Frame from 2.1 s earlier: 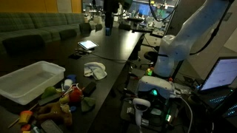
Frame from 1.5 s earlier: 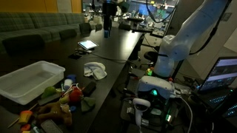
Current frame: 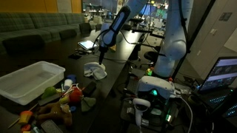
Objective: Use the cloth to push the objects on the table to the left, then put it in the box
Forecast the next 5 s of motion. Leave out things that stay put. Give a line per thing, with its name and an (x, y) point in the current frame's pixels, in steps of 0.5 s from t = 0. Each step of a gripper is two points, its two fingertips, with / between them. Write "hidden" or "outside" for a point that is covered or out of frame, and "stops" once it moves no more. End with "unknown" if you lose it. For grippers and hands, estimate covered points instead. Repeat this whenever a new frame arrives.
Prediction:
white cloth: (95, 71) (95, 71) (95, 71) (95, 70) (97, 71) (99, 73) (98, 80) (96, 86) (93, 93) (86, 100) (78, 108)
brown plush toy: (55, 113) (55, 113) (55, 113) (55, 113) (55, 113) (55, 113) (55, 113) (54, 114) (53, 115) (46, 119) (40, 122)
red plush fruit: (76, 96) (76, 96) (76, 96) (76, 96) (76, 96) (76, 96) (76, 96) (72, 100) (69, 104) (62, 110) (55, 115)
dull green plush wedge: (88, 104) (88, 104) (88, 104) (88, 104) (88, 104) (88, 104) (88, 104) (84, 110) (79, 117) (74, 122) (70, 127)
black block: (89, 89) (89, 89) (89, 89) (89, 89) (89, 89) (89, 89) (89, 89) (85, 94) (81, 99) (74, 106) (67, 112)
yellow tub with pink lid: (64, 100) (64, 100) (64, 100) (64, 100) (64, 100) (64, 100) (64, 100) (63, 100) (61, 101) (60, 102) (59, 103)
coiled white cable: (70, 91) (70, 91) (70, 91) (70, 91) (70, 91) (70, 91) (70, 91) (70, 92) (69, 93) (65, 96) (61, 98)
gripper: (101, 59)/(100, 64) (100, 64)/(98, 69) (98, 65)/(96, 70) (99, 68)/(96, 72) (100, 71)/(99, 73) (105, 75)/(105, 76) (104, 83)/(104, 83) (98, 90)/(98, 90) (94, 96)/(94, 96) (84, 101)/(84, 101) (75, 109)/(75, 109)

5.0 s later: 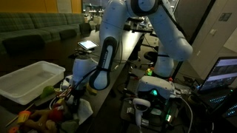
white cloth: (78, 108) (69, 118) (59, 127) (52, 130) (56, 123) (64, 110) (72, 90) (82, 75) (87, 71) (86, 72) (82, 74)
brown plush toy: (40, 122) (29, 128) (21, 132) (16, 132) stops
red plush fruit: (55, 115) (41, 128) hidden hidden hidden hidden hidden hidden hidden hidden hidden
black block: (67, 112) (53, 124) hidden hidden hidden hidden hidden hidden hidden hidden hidden
yellow tub with orange lid: (23, 117) (18, 118) (18, 118) (21, 117) (23, 117) stops
gripper: (75, 109)/(75, 109) (63, 119)/(63, 119) (55, 131)/(55, 131) outside (51, 131)/(51, 131) (59, 110)/(59, 111) (70, 86)/(70, 86) (81, 73)/(81, 73) (87, 68)/(87, 68) (85, 70)/(85, 70) (79, 73)/(79, 73)

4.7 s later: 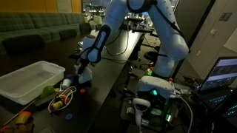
white cloth: (83, 74) (80, 75) (78, 78) (75, 83) (71, 89) (65, 96) (58, 103) (46, 111) (35, 116) (30, 114) (42, 97)
green toy pear: (48, 91) (48, 91) (48, 91) (47, 92) (41, 96) (29, 102) (16, 107) (3, 112) hidden hidden hidden
white cup: (66, 84) (66, 84) (66, 85) (63, 88) (57, 93) (48, 100) (38, 107) (24, 117) (14, 122) (8, 124) (9, 123)
blue pouch: (69, 79) (69, 80) (67, 81) (61, 85) (55, 90) (45, 96) (35, 102) (21, 110) (11, 115) (12, 116) (21, 114)
yellow tub with orange lid: (23, 118) (23, 118) (23, 118) (23, 118) (23, 118) (15, 122) (4, 128) hidden hidden hidden hidden
yellow tub with pink lid: (56, 106) (56, 106) (56, 106) (57, 106) (57, 108) (56, 112) (55, 118) (53, 123) stops
coiled white cable: (63, 99) (63, 99) (63, 99) (63, 101) (62, 105) (61, 109) (59, 113) (55, 118) stops
blue disc: (69, 117) (69, 117) (69, 117) (69, 117) (69, 117) (69, 118) (70, 120) (70, 122) stops
flat grey bar: (46, 100) (46, 100) (46, 100) (45, 101) (39, 105) (28, 111) (14, 118) (2, 125) hidden hidden hidden
thin wooden stick: (20, 112) (20, 112) (20, 112) (20, 112) (17, 113) hidden hidden hidden hidden hidden (4, 109)
gripper: (82, 72)/(82, 72) (77, 74)/(77, 74) (75, 77)/(75, 77) (71, 84)/(71, 84) (67, 89)/(67, 89) (62, 95)/(62, 95) (54, 102)/(54, 102) (41, 111)/(41, 112) (27, 114)/(27, 115) (22, 113)/(22, 113) (34, 96)/(34, 96)

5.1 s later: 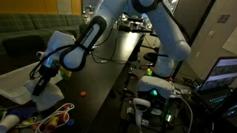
white cloth: (44, 95) (69, 81) (86, 75) (96, 70) (97, 75) (93, 84) (88, 93) (80, 101) (72, 112) (58, 124) (45, 131)
white cup: (9, 123) (9, 123) (9, 123) (9, 123) (9, 123) (9, 123) (9, 123) (9, 123) (9, 123) (6, 123) (4, 122)
yellow tub with pink lid: (52, 124) (52, 125) (52, 125) (52, 125) (52, 125) (52, 125) (52, 125) (51, 126) (48, 129) hidden hidden
coiled white cable: (54, 118) (54, 119) (54, 119) (54, 119) (54, 119) (54, 119) (53, 119) (51, 121) (45, 124) (30, 128) (21, 128)
gripper: (38, 93)/(38, 94) (66, 80)/(66, 80) (86, 74)/(86, 74) (97, 68)/(97, 68) (96, 74)/(96, 74) (94, 90)/(94, 90) (90, 99)/(90, 99) (81, 106)/(81, 106) (70, 120)/(70, 121) (53, 131)/(53, 131) outside

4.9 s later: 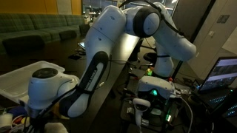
white cloth: (45, 131) hidden hidden (25, 113) (38, 92) (46, 75) (43, 64) (38, 62) (39, 66) (40, 76) (40, 80)
gripper: outside outside outside (12, 123)/(12, 123) (32, 91)/(32, 91) (46, 71)/(46, 71) (41, 61)/(41, 61) (33, 59)/(33, 59) (36, 61)/(35, 62) (37, 57)/(32, 62) (40, 43)/(31, 50)

